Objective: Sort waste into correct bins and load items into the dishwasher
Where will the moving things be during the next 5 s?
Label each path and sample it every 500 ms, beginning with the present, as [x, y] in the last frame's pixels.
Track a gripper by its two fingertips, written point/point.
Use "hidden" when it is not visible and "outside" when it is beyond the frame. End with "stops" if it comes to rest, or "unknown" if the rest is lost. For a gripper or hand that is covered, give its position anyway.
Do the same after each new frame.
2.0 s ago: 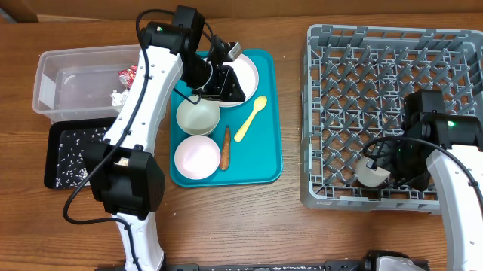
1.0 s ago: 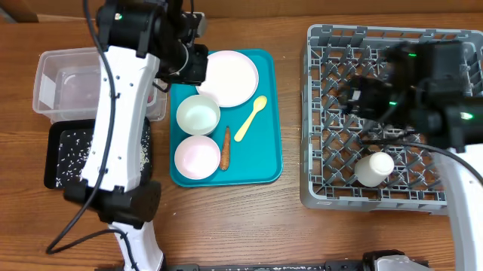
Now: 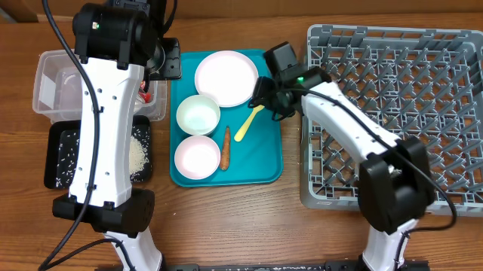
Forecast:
pink plate: [226, 78] [226, 78] [226, 78] [225, 80] [233, 81] [263, 78] [315, 72] [367, 65] [397, 61] [398, 62] [399, 65]
robot's left gripper: [146, 70]/[172, 68] [146, 70]/[173, 68] [146, 70]/[173, 68] [146, 70]/[173, 68] [146, 70]/[173, 68] [140, 70]/[179, 67] [138, 69]/[181, 66] [138, 66]/[183, 63] stops
robot's right gripper: [255, 100]/[276, 105] [245, 89]/[263, 94] [246, 86]/[261, 91] [251, 92]/[256, 93] [264, 92]/[264, 92] [278, 69]/[278, 69] [342, 42]/[343, 42] [430, 50]/[430, 50] [442, 55]/[442, 55] [449, 51]/[449, 51] [444, 55]/[444, 55]

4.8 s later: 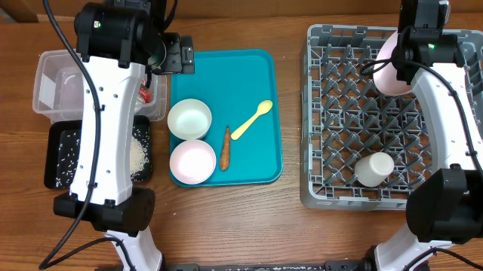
white bowl: [189, 119] [189, 119] [189, 119] [189, 119] [189, 119] [189, 119] [193, 118] [224, 101] [280, 72] [342, 44] [378, 31]
robot's left gripper: [138, 65]/[184, 61] [138, 65]/[184, 61] [138, 64]/[184, 61] [130, 59]/[178, 54] [109, 57]/[160, 47] [93, 61]/[142, 43] [81, 64]/[129, 43] stops
robot's right gripper: [444, 55]/[444, 55] [435, 57]/[455, 54] [398, 51]/[444, 43] [304, 57]/[338, 52] [238, 94]/[256, 93] [208, 113]/[222, 112] [215, 120]/[218, 120] [239, 116]/[239, 116] [341, 35]/[341, 35] [403, 37]/[403, 37] [389, 39]/[390, 38]

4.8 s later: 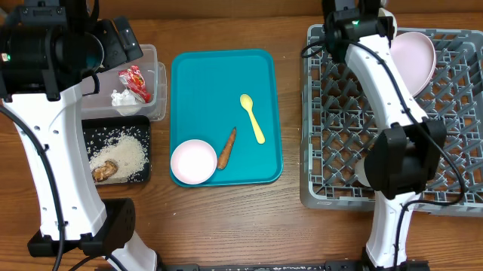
white bowl: [379, 27] [376, 36] [374, 41] [374, 43] [362, 52] [350, 61] [347, 65] [345, 68] stops
robot's right gripper: [394, 33]/[395, 33] [388, 42]/[389, 41] [390, 45]/[390, 45] [390, 49]/[390, 49] [372, 65]/[376, 63] [332, 78]/[359, 65] [292, 78]/[323, 73] [238, 119]/[261, 117] [220, 141]/[239, 137] [210, 149]/[224, 143] [210, 154]/[213, 153]

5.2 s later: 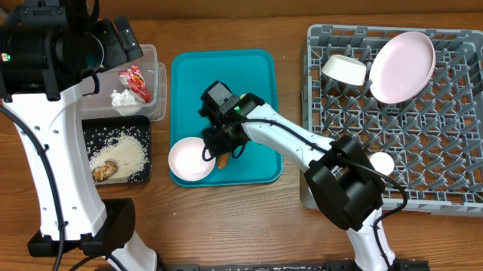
pink bowl: [192, 159] [235, 104] [308, 82] [373, 87] hidden hidden [370, 93] [364, 96] [353, 102] hidden [343, 110]
carrot: [226, 149] [238, 151] [249, 151] [257, 151] stops
robot's right gripper: [214, 152]/[214, 152] [244, 121]/[244, 121] [354, 82]/[354, 82] [413, 92]/[414, 92] [413, 97]/[413, 97] [404, 90]/[404, 90] [388, 92]/[388, 92] [372, 99]/[375, 98] [347, 117]/[376, 110] [324, 88]/[366, 84] [263, 79]/[297, 75]

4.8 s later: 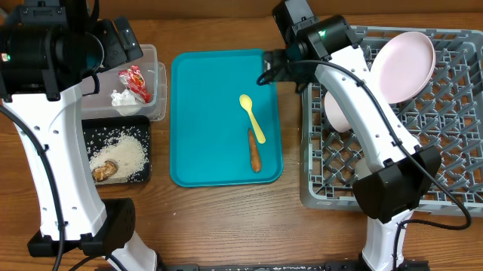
yellow spoon: [252, 118] [252, 118] [252, 118] [252, 118] [254, 119] [242, 128] [281, 97] [347, 90] [354, 116] [346, 134] [343, 137]
carrot: [254, 151] [254, 151] [254, 151] [254, 151] [254, 151] [229, 175] stops
robot's right gripper: [271, 79]/[308, 74] [255, 95]/[286, 89] [241, 98]/[265, 94] [239, 105]/[257, 101] [246, 107]/[253, 106] [245, 114]/[246, 114] [283, 87]/[284, 87] [362, 86]/[363, 86] [381, 118]/[382, 118] [374, 112]/[397, 120] [289, 118]/[317, 113]

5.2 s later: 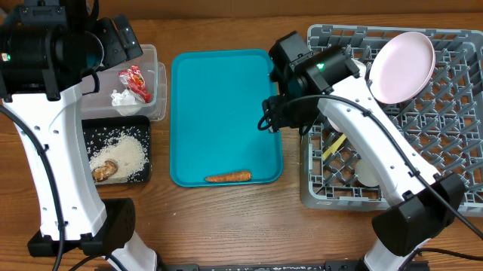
carrot: [229, 177] [229, 177] [229, 177] [229, 177] [229, 177] [229, 177] [229, 177] [229, 176] [228, 175] [227, 174] [223, 168]
robot's left gripper: [81, 62]/[129, 41] [106, 58]/[143, 40] [205, 82]/[239, 72] [241, 101]/[274, 108] [231, 135]/[249, 146] [226, 150]/[246, 164] [219, 161]/[236, 173] [226, 168]/[241, 180] [232, 170]/[243, 180] [226, 166]/[239, 176] [227, 159]/[232, 162]
robot's right gripper: [275, 131]/[301, 124] [323, 105]/[353, 107] [329, 101]/[361, 104] [335, 101]/[368, 105] [333, 104]/[371, 109] [332, 107]/[373, 111] stops

